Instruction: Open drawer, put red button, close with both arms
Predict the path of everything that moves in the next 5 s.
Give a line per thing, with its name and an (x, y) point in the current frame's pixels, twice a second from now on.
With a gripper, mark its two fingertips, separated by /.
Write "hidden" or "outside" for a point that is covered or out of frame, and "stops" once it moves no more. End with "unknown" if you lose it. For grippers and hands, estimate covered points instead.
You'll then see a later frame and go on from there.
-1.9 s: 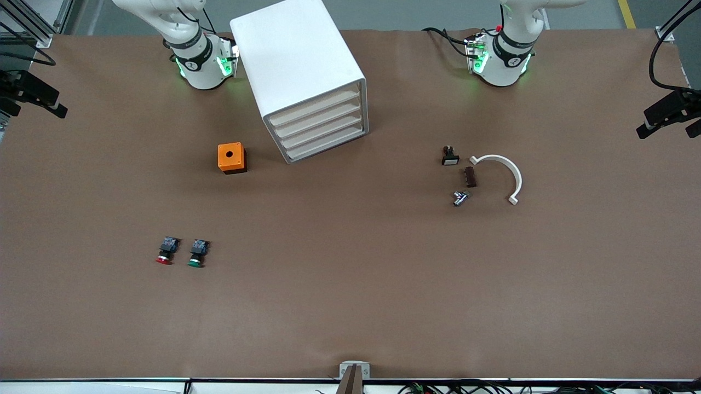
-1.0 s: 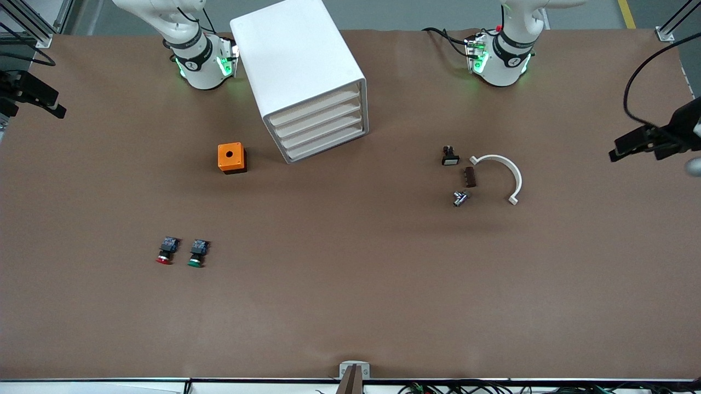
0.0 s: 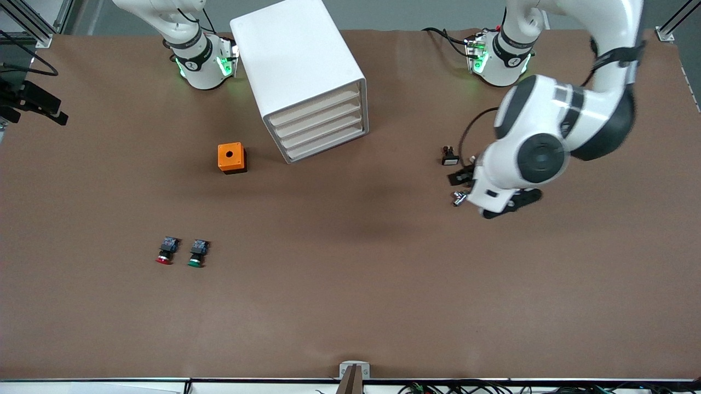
red push button: (168, 251) (168, 251) (168, 251) (168, 251) (168, 251) (168, 251) (168, 251) (167, 251) (165, 251) (161, 250) (173, 235)
white cabinet drawer: (306, 100) (306, 100) (306, 100) (306, 100) (306, 100) (306, 100) (307, 103) (315, 116) (322, 127) (326, 135) (326, 135)
robot's left gripper: (456, 176)/(489, 162) (385, 170)/(403, 143) (368, 168)/(371, 141) (351, 141)/(351, 120) (344, 123)/(345, 109) (342, 112)/(342, 104) (343, 112)/(343, 108) (353, 129)/(353, 126) (363, 147)/(363, 143) (368, 155)/(368, 147) (370, 177)/(379, 152)
robot's right gripper: (21, 120)/(66, 122) (49, 170)/(89, 172) (58, 198)/(96, 202) (98, 225)/(131, 230) (133, 235)/(161, 244) (146, 238)/(172, 246) (149, 237)/(175, 245) (150, 237)/(176, 245) (157, 238)/(174, 243) (158, 237)/(170, 241) (162, 223)/(174, 229)

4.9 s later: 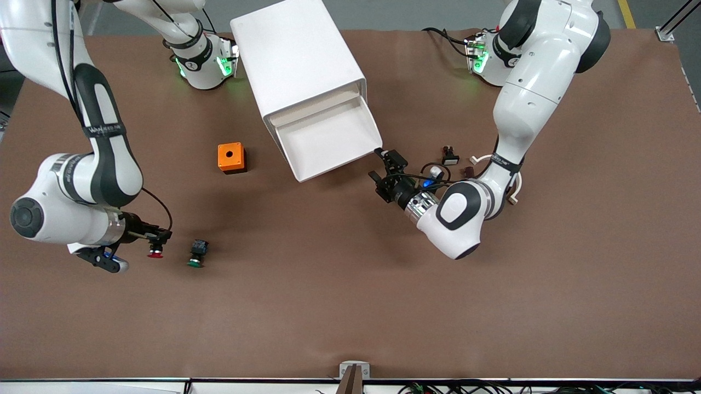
red push button: (157, 246) (216, 205) (272, 168) (308, 152) (323, 143) (327, 144) (328, 145) (329, 144) (325, 138) (318, 125) (314, 115)
white cabinet drawer: (326, 135) (326, 135) (326, 135) (326, 135) (326, 135) (326, 135) (326, 135) (326, 135) (323, 128) (316, 116) (308, 104)
robot's left gripper: (370, 171)/(376, 150) (372, 188)/(388, 162) (393, 198)/(418, 179) (435, 209)/(463, 197) (451, 223)/(480, 212) (430, 221)/(459, 208) (400, 217)/(428, 202) (373, 195)/(400, 181) (342, 172)/(369, 158) (328, 156)/(353, 142) (315, 141)/(339, 125)
robot's right gripper: (158, 229)/(169, 234) (198, 194)/(209, 202) (283, 149)/(292, 161) (322, 139)/(325, 152) (336, 128)/(340, 141) (337, 128)/(343, 144) (321, 129)/(336, 155) (232, 149)/(259, 171) (132, 163)/(168, 175) (54, 165)/(94, 168) (35, 164)/(75, 167)

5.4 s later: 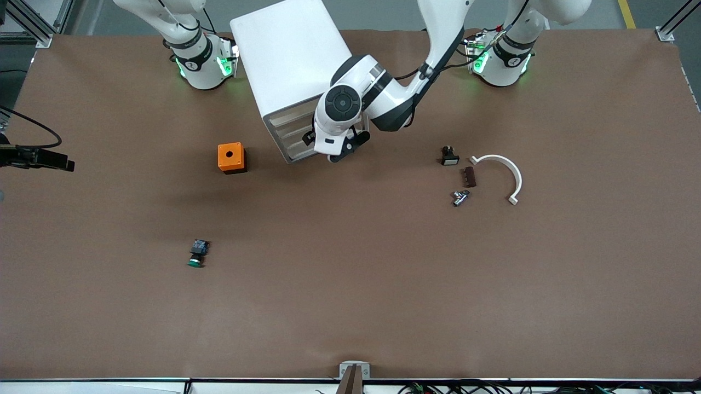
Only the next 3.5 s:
robot's left gripper: (312, 138)/(336, 121) (337, 147)/(363, 129) (422, 131)/(461, 118) (529, 130)/(572, 126) (575, 148)/(618, 144) (603, 147)/(647, 143) (616, 145)/(660, 141) (621, 148)/(666, 141)
robot's right gripper: (31, 164)/(72, 167) (7, 150)/(52, 150) outside/(39, 133) (5, 121)/(51, 117) (19, 109)/(64, 104) stops

